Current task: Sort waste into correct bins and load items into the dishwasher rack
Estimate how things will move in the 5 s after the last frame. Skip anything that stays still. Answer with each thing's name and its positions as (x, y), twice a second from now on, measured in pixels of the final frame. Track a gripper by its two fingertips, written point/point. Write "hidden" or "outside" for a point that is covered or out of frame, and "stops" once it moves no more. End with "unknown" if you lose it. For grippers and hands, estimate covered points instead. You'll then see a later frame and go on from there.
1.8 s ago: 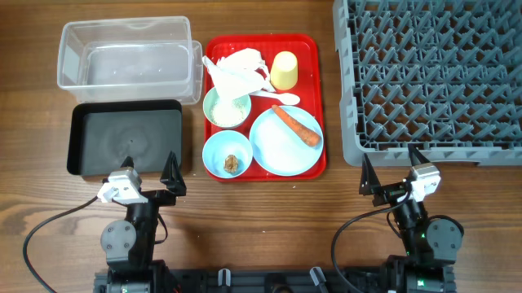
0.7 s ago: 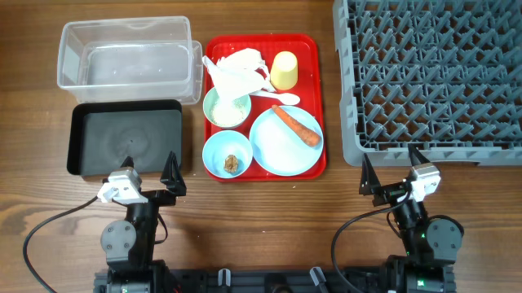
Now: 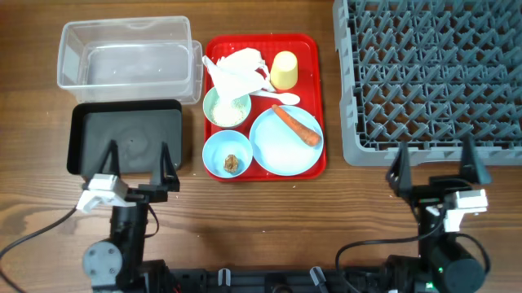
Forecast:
light blue bowl: (228, 154) (228, 154) (228, 154) (228, 152) (227, 150) (225, 152) (222, 155) (221, 140) (160, 129) (133, 114) (131, 105)
brown food scrap: (232, 164) (232, 164) (232, 164) (232, 162) (228, 159) (220, 162) (217, 164) (215, 150) hidden hidden (116, 119)
robot's left gripper: (116, 140)/(163, 142) (92, 83)/(145, 75) (197, 109)/(228, 103) (244, 142)/(258, 142) (251, 146)/(251, 146) (241, 140)/(256, 140) (245, 156)/(247, 156) (252, 139)/(252, 139) (148, 105)/(148, 105) (129, 100)/(129, 100) (116, 95)/(116, 95)
robot's right gripper: (405, 140)/(465, 135) (384, 53)/(437, 23) (351, 65)/(383, 54) (355, 73)/(390, 68) (356, 75)/(391, 71) (356, 74)/(391, 70) (357, 75)/(393, 71) (359, 75)/(395, 71) (359, 73)/(396, 69) (358, 75)/(396, 72) (358, 77)/(395, 74)

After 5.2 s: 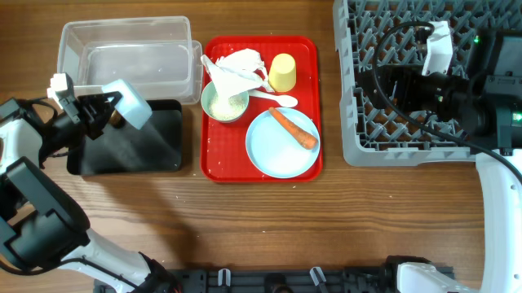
light blue bowl: (128, 103) (194, 130) (221, 144) (222, 150) stops
pale green bowl: (225, 101) hidden hidden hidden (221, 90) (213, 96) (205, 102) (150, 132) (136, 135) (134, 123) (149, 119)
white rice: (226, 106) hidden hidden hidden hidden hidden (202, 110) (144, 136) (127, 157) (133, 152) (133, 152)
robot's left gripper: (120, 95)/(120, 95) (215, 115)/(215, 115) (240, 158)/(260, 163) (247, 112)/(260, 116) (238, 94)/(255, 96) (245, 98)/(246, 98) (229, 95)/(229, 95) (165, 115)/(165, 115) (136, 124)/(136, 124) (126, 112)/(126, 112) (128, 114)/(128, 114)

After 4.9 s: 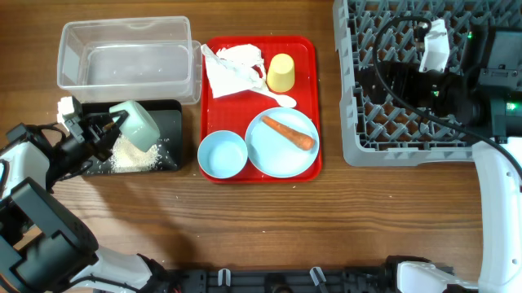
pale green bowl: (135, 125) (202, 97) (228, 98) (228, 107) stops
orange carrot: (289, 133) (289, 133) (289, 133) (289, 136) (290, 141) (229, 136) (145, 131) (135, 151) (131, 159) stops
robot's left gripper: (127, 113)/(127, 113) (183, 75)/(183, 75) (251, 107)/(251, 107) (269, 103)/(298, 106) (283, 138)/(298, 136) (286, 127)/(291, 127) (110, 137)/(114, 132) (109, 168)/(123, 144) (142, 117)/(169, 99) (135, 119)/(168, 98) (135, 120)/(168, 98)
robot's right gripper: (358, 76)/(395, 76) (358, 73)/(395, 74) (358, 75)/(395, 76) (360, 78)/(397, 79) (360, 85)/(397, 87) (361, 84)/(400, 87) (364, 84)/(403, 87) (366, 84)/(406, 87) (332, 94)/(362, 93) (297, 162)/(316, 165) (308, 154)/(309, 154)

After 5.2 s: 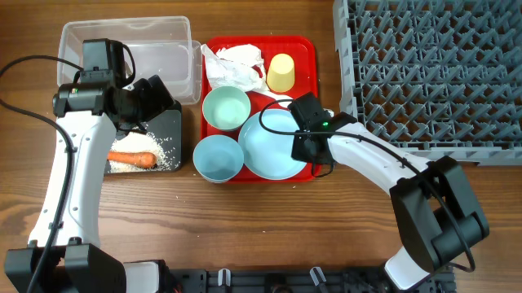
light blue bowl: (218, 158) (226, 158) (226, 158) (226, 158) (226, 158) (226, 158) (228, 158) (253, 144) (324, 51) (342, 42) (361, 32)
light blue plate: (274, 144) (341, 74) (424, 16) (461, 19) (460, 25) (460, 31) stops
robot's right gripper: (310, 153)/(311, 153) (358, 76)/(359, 76) outside (502, 11)/(502, 11) (466, 20)/(512, 18) (339, 46)/(378, 44) (247, 166)/(271, 156) (262, 147)/(263, 147) (389, 34)/(390, 34) (420, 8)/(421, 9) (403, 19)/(403, 19)

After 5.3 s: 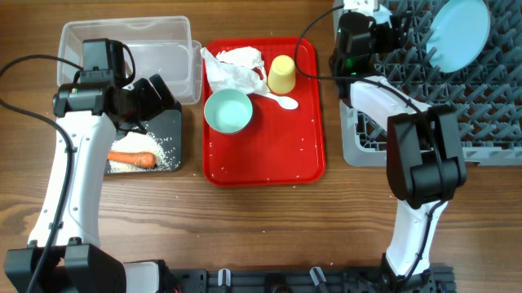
light blue bowl: (374, 26) (365, 41) stops
pale green bowl: (228, 111) (228, 111) (228, 111) (241, 112) (270, 97) (394, 62) (410, 65) (398, 58) (397, 72) (383, 85) (372, 95)
robot's right gripper: (380, 20)/(409, 16) (353, 3)/(394, 1) (242, 83)/(272, 83) (248, 119)/(249, 119) (296, 92)/(297, 92) (436, 58)/(436, 58) (417, 63)/(417, 63) (403, 52)/(403, 52) (401, 67)/(401, 67) (353, 70)/(387, 55) (275, 80)/(314, 71)

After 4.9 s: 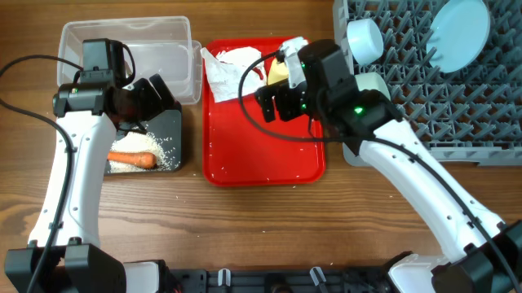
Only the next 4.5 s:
yellow cup: (281, 75) (281, 75) (281, 75) (276, 91) (272, 103) (272, 103) (287, 96) (388, 83) (426, 118) (425, 129)
white plastic spoon: hidden (272, 97) (272, 97) (253, 113) (241, 124) stops
robot's left gripper: (134, 120)/(170, 97) (134, 111)/(169, 88) (150, 90)/(183, 69) (160, 91)/(194, 71) (171, 97)/(205, 79) (157, 100)/(193, 82) stops
robot's right gripper: (259, 94)/(297, 80) (277, 44)/(317, 37) (271, 49)/(305, 47) (271, 106)/(291, 98) (256, 103)/(286, 94) (258, 97)/(286, 90) (269, 97)/(292, 91) (395, 65)/(427, 72) (430, 105)/(456, 118) (415, 109)/(454, 129)

